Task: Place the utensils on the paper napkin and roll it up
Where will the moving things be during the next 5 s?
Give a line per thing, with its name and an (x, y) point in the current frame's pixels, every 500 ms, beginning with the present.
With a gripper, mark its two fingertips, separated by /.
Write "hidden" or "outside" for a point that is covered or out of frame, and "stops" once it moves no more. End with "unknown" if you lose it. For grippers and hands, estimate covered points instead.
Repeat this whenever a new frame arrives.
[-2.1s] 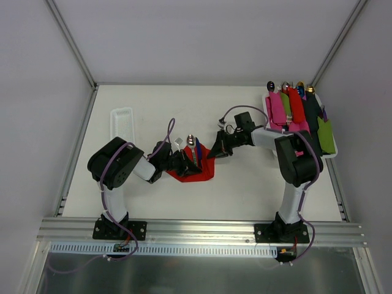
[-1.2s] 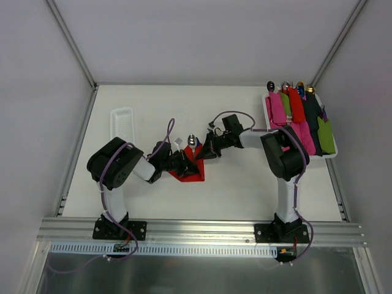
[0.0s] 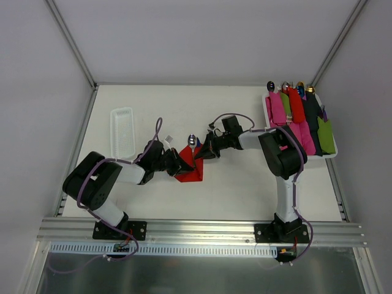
robot's left gripper: (193, 169)/(193, 168) (188, 174)/(188, 174) (187, 174)/(188, 174) (187, 174)/(187, 174) (181, 167)/(182, 167) (190, 162)/(191, 162) (184, 165)/(185, 165) (180, 167)/(181, 167) (185, 160)/(186, 159) (189, 164)/(190, 163) (188, 167)/(188, 167)
robot's right gripper: (194, 158)/(194, 158) (192, 159)/(192, 159) (189, 160)/(189, 160) (184, 156)/(189, 162) (182, 153)/(189, 162) (180, 149)/(188, 161) stops

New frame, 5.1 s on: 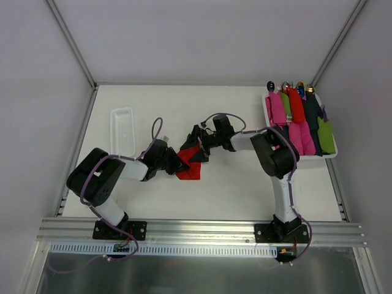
red paper napkin: (188, 164) (188, 166) (188, 167) (188, 167) (189, 167) (194, 167) (195, 167) stops
silver spoon: hidden (194, 153) (193, 154) hidden hidden hidden hidden hidden hidden hidden (203, 154)
robot's left gripper: (189, 167)/(189, 167) (189, 170)/(190, 170) (189, 172)/(190, 172) (189, 172)/(190, 172) (185, 167)/(187, 167) (196, 172)/(197, 172) (198, 174)/(199, 174) stops
robot's right gripper: (181, 149)/(188, 161) (195, 147)/(198, 150) (191, 155)/(191, 155) (189, 164)/(189, 164) (190, 163)/(190, 163) (196, 163)/(196, 163) (198, 162)/(198, 162) (198, 161)/(199, 161) (195, 147)/(201, 149) (201, 158)/(204, 160) (202, 156)/(204, 158)

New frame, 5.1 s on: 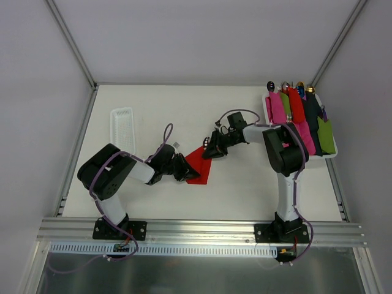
robot's left gripper: (198, 175)/(198, 175) (193, 175)/(195, 174) (172, 171)/(176, 166) (186, 163)/(189, 161) (198, 163)/(199, 162) (196, 164)/(197, 164) (196, 164)/(196, 163) (180, 168)/(184, 162) (174, 169)/(180, 162) (189, 158)/(193, 152) (191, 152)/(196, 146)

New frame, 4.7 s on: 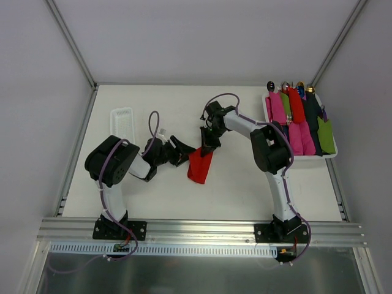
robot's left gripper: (190, 156)/(194, 150) (190, 151)/(196, 145) (186, 162)/(191, 158) (185, 161)/(188, 158) (185, 161)/(186, 160) (190, 159)/(190, 159) (188, 156)/(189, 156) (197, 155)/(197, 155) (202, 162)/(202, 162) stops
robot's right gripper: (202, 156)/(202, 156) (202, 156)/(202, 156) (202, 156)/(202, 156) (202, 156)/(202, 156) (202, 156)/(202, 156) (202, 156)/(202, 156) (202, 156)/(202, 156) (202, 156)/(202, 156) (202, 156)/(202, 156) (204, 154)/(205, 154) (211, 152)/(212, 152)

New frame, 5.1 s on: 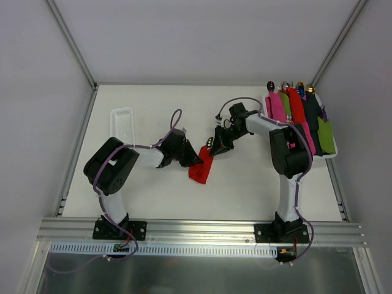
robot's left gripper: (202, 163)/(202, 163) (202, 163)/(202, 162) (202, 161)/(202, 161) (208, 160)/(209, 159) (213, 164)/(213, 164) (212, 168)/(218, 164) (212, 168)/(220, 163) (213, 169)/(219, 165) (209, 168)/(217, 167) (198, 171)/(207, 171) (198, 172)/(200, 172)
robot's right gripper: (210, 155)/(210, 155) (208, 156)/(208, 156) (208, 157)/(208, 157) (208, 158)/(208, 158) (208, 158)/(208, 158) (209, 157)/(209, 157) (212, 145)/(212, 145) (204, 157)/(204, 157) (204, 161)/(204, 161) stops

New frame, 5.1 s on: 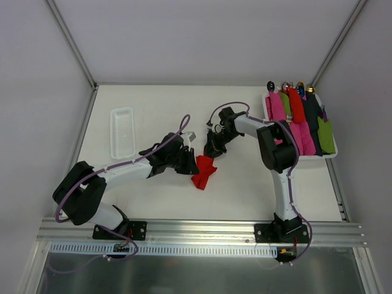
robot's left gripper: (198, 172)/(199, 172) (206, 175)/(207, 176) (206, 182)/(212, 186) (189, 168)/(198, 174) (197, 179)/(203, 183) (198, 182)/(206, 186) (192, 179)/(202, 183) (198, 182)/(203, 185) (200, 183)/(200, 183) (207, 187)/(208, 187) (207, 187)/(207, 187)

